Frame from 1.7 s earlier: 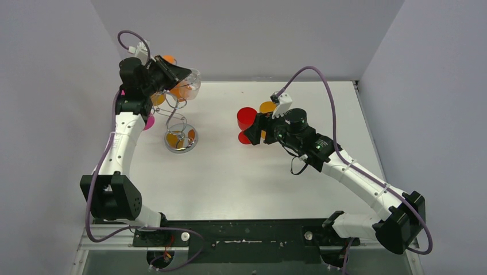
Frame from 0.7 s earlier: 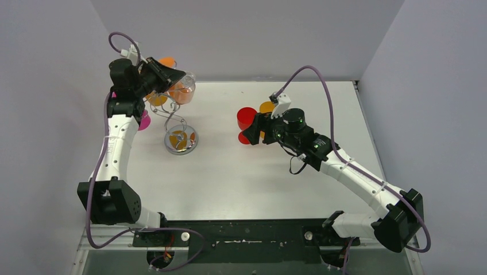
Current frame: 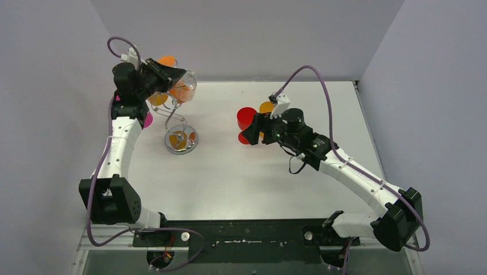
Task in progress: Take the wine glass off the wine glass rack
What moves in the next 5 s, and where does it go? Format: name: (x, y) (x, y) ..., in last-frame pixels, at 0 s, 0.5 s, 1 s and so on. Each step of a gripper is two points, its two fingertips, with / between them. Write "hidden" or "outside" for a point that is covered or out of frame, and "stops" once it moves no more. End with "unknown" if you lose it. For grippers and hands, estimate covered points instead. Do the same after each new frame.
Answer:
clear wine glass: (185, 85) (186, 84) (185, 85) (183, 87) (180, 87) (179, 86) (183, 89) (186, 90) (190, 91) (191, 94) (190, 96)
robot's left gripper: (184, 71)/(184, 70) (184, 70)/(185, 69) (181, 72)/(181, 71) (179, 75)/(180, 74) (175, 75)/(176, 73) (173, 73)/(173, 71) (180, 76)/(181, 75) (183, 77)/(184, 76) (183, 78)/(185, 76) (179, 77)/(185, 73) (177, 76)/(185, 71)
robot's right gripper: (243, 132)/(260, 128) (243, 132)/(260, 129) (243, 132)/(260, 129) (242, 133)/(259, 130) (242, 134)/(258, 131) (242, 134)/(258, 131) (236, 130)/(252, 126) (228, 117)/(243, 113) (210, 101)/(224, 98) (198, 86)/(210, 86) (190, 78)/(199, 79)

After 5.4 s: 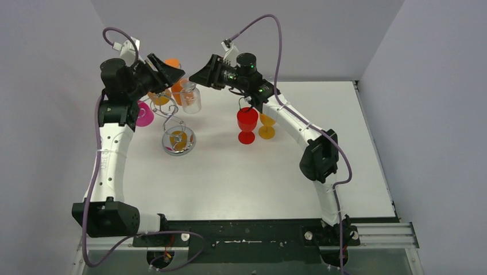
robot's left gripper: (174, 75)/(183, 71) (169, 86)/(179, 85) (171, 106)/(182, 105) (167, 107)/(179, 107) (166, 105)/(177, 105) (167, 104)/(177, 104) stops

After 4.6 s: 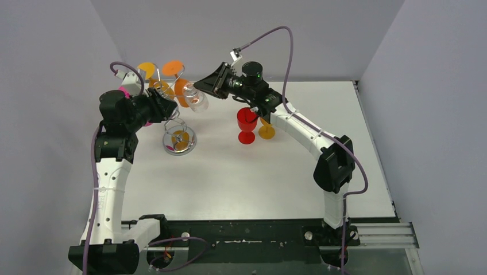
clear wine glass: (195, 96) (188, 96) (190, 92) (201, 80) (208, 90) (223, 108) (226, 136) (229, 146) (225, 146) stops
robot's left gripper: (170, 104)/(176, 103) (170, 103)/(176, 103) (170, 102)/(176, 102) (170, 102)/(176, 102) (173, 98)/(183, 97) (190, 104)/(197, 107) (212, 138)/(218, 140) (217, 150)/(221, 151) (223, 152)/(224, 152) (226, 152)/(226, 152) (227, 153)/(227, 154)
robot's right gripper: (194, 86)/(195, 87) (187, 84)/(188, 85) (185, 81)/(187, 82) (200, 69)/(201, 71) (207, 80)/(208, 81) (224, 99)/(226, 99) (227, 129)/(229, 129) (229, 139)/(230, 139) (226, 140)/(227, 140) stops

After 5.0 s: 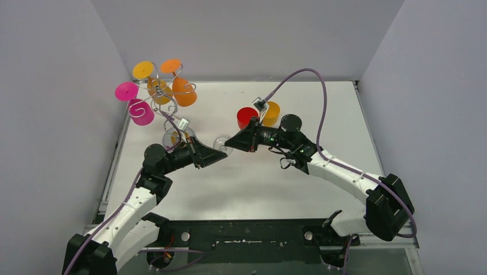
clear wine glass: (223, 146) (227, 153) (226, 158) (228, 165) (232, 169) (233, 169) (235, 171) stops
robot's left gripper: (227, 154)/(227, 154) (231, 166)/(232, 166) (229, 173)/(230, 174) (229, 179)/(229, 180) (229, 186)/(229, 188) (230, 187)/(229, 189) (229, 189)/(229, 191) stops
robot's right gripper: (225, 143)/(225, 142) (227, 143)/(231, 137) (242, 131)/(250, 127) (247, 129)/(254, 129) (244, 137)/(245, 137) (236, 156)/(236, 155) (239, 159)/(238, 159) (238, 161)/(237, 161) (236, 163)/(236, 163) (236, 164)/(236, 164) (234, 167)/(233, 167)

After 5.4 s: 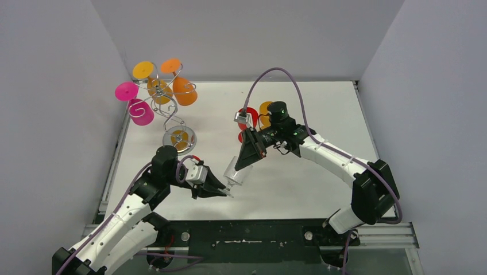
clear wine glass: (237, 174) (237, 169) (256, 158) (273, 150) (274, 145) stops
robot's left gripper: (228, 190)/(227, 194) (227, 174)/(227, 195) (216, 158)/(227, 178) (199, 151)/(218, 156) (194, 149)/(213, 151) (187, 147)/(207, 147) (184, 148)/(205, 148) (182, 148)/(203, 148) (179, 150)/(201, 148) (177, 155)/(199, 151) (167, 155)/(190, 148)
robot's right gripper: (235, 169)/(235, 169) (237, 163)/(238, 163) (252, 153)/(254, 152) (274, 143)/(276, 143) (269, 143)/(271, 143) (264, 141)/(266, 141) (264, 141)/(266, 141) (264, 140)/(268, 139) (263, 137)/(268, 136) (249, 126)/(259, 124) (244, 126)/(254, 124)

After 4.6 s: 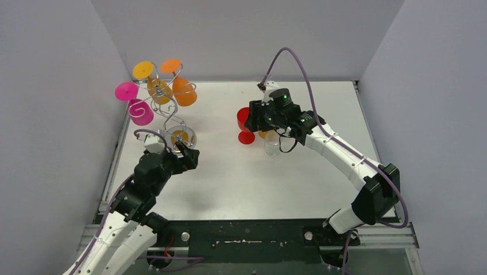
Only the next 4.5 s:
chrome wire wine glass rack: (167, 108) (167, 108) (167, 108) (167, 108) (168, 108) (168, 108) (175, 100) (179, 97) stops
pink wine glass: (135, 103) (135, 103) (135, 103) (135, 103) (136, 103) (136, 103) (146, 91) (149, 88) stops
yellow wine glass: (154, 83) (154, 83) (154, 83) (154, 83) (154, 83) (154, 82) (167, 73) (170, 71) stops
orange wine glass: (180, 82) (180, 82) (180, 82) (180, 82) (181, 82) (181, 82) (192, 76) (195, 74) stops
robot's left gripper: (176, 155)/(198, 150) (170, 161)/(191, 153) (173, 166)/(191, 156) (164, 163)/(180, 150) (164, 160)/(178, 147) (167, 150)/(180, 141) (172, 141)/(185, 134) (174, 137)/(187, 131) (152, 143)/(164, 131) (109, 124)/(120, 105)
robot's right gripper: (246, 125)/(256, 122) (244, 127)/(255, 125) (245, 129)/(257, 126) (247, 131)/(258, 128) (248, 132)/(259, 130) (250, 133)/(261, 131) (251, 134)/(262, 131) (253, 134)/(264, 131) (257, 128)/(270, 126) (263, 123)/(278, 121)

